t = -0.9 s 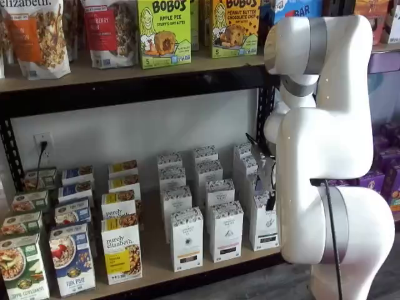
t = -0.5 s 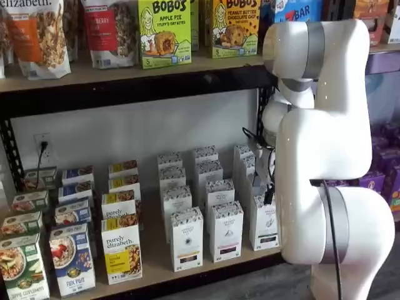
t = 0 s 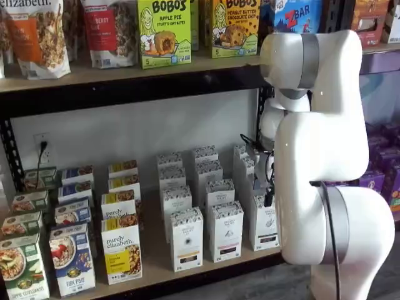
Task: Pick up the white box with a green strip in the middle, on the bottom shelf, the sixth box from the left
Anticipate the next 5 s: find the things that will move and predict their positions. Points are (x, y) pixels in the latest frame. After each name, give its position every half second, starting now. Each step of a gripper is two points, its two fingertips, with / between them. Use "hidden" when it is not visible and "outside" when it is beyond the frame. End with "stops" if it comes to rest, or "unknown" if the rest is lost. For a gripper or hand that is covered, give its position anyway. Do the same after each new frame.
white box with green strip: (265, 221) (265, 221) (265, 221) (265, 221) (265, 222) (266, 225) (265, 227) (263, 229) (262, 224) (262, 216) (262, 211)
robot gripper: (267, 207)/(264, 191) (266, 212)/(264, 197) (266, 217)/(264, 203) (266, 220)/(264, 208) (267, 221)/(265, 211) (267, 221)/(265, 211) (267, 222)/(265, 212) (266, 223)/(264, 212) (265, 217)/(263, 207) (265, 208)/(263, 197) (264, 202)/(262, 191)

